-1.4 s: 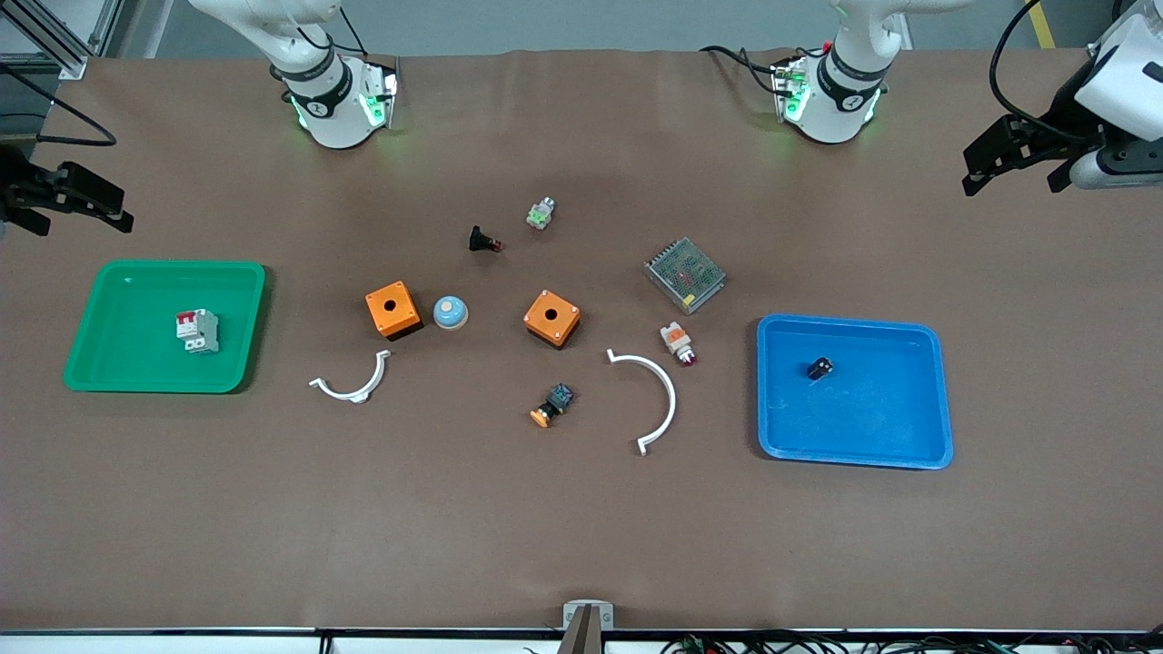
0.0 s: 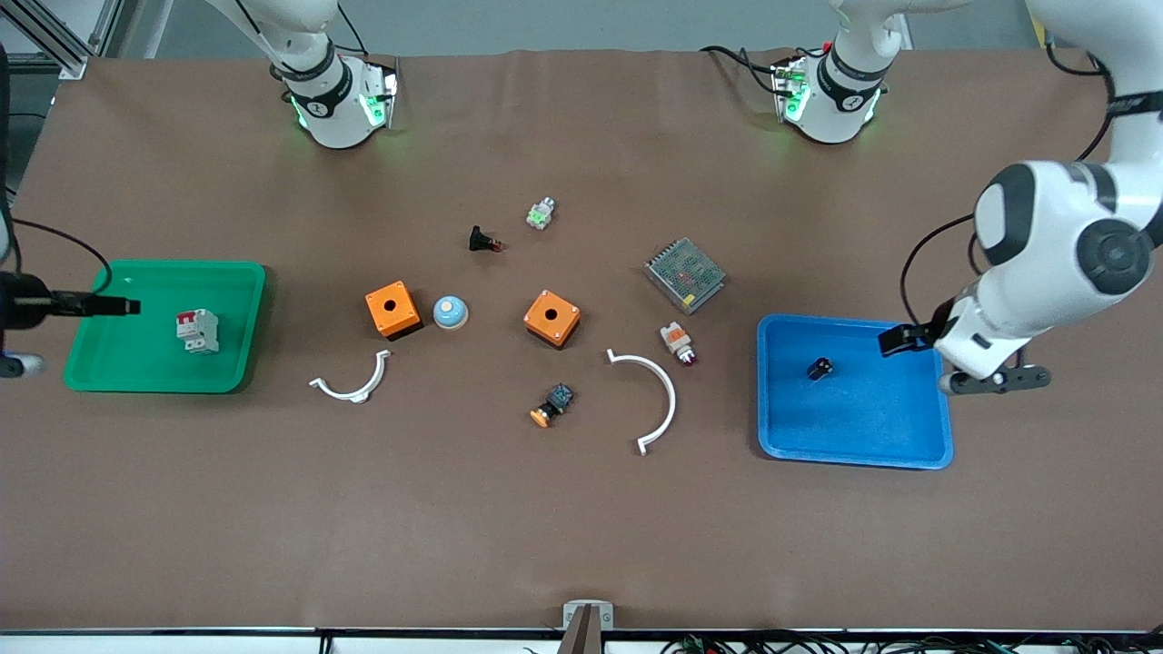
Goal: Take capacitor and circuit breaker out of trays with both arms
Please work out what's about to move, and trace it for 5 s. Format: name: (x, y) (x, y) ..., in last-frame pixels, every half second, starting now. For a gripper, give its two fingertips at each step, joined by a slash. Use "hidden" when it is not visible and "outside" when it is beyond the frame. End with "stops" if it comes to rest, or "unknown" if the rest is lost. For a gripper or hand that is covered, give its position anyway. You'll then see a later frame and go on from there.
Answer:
white and red circuit breaker: (196, 331) (196, 331) (199, 332) (204, 335) (202, 346) (300, 365) (382, 389) (407, 395) stops
small black capacitor: (820, 369) (820, 369) (820, 368) (820, 366) (836, 362) (747, 322) (635, 300) hidden hidden (612, 302) (612, 302)
robot's left gripper: (885, 352)/(940, 347) (820, 375)/(865, 374) (809, 373)/(842, 372) (812, 368)/(832, 368) (830, 366)/(847, 366) (752, 324)/(771, 323) (641, 307)/(658, 303) (598, 306)/(613, 300) (600, 317)/(625, 306) (715, 367)/(767, 344) (880, 333)/(950, 314)
robot's right gripper: (89, 305)/(138, 308) (169, 334)/(210, 331) (174, 329)/(214, 324) (196, 326)/(213, 322) (188, 341)/(206, 335) (293, 354)/(314, 353) (383, 380)/(402, 384) (399, 383)/(420, 388) (309, 386)/(356, 399) (138, 311)/(198, 316) (38, 204)/(118, 210)

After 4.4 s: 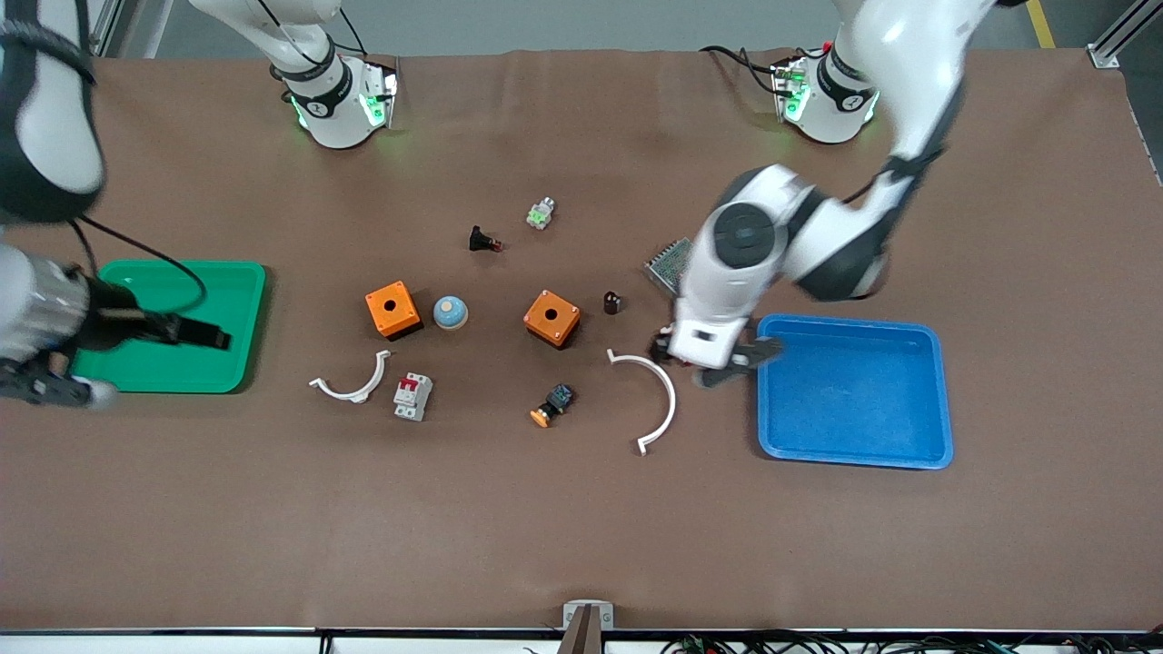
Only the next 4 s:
robot's left gripper: (667, 360)/(714, 337) (861, 350)/(927, 329) (929, 272)/(1008, 259) (968, 233)/(1047, 226) (964, 229)/(1043, 223) (957, 220)/(1037, 214) (955, 213)/(1035, 208) stops
robot's right gripper: (170, 335)/(227, 342) (45, 216)/(121, 221) (62, 226)/(140, 230) (67, 240)/(144, 244) stops

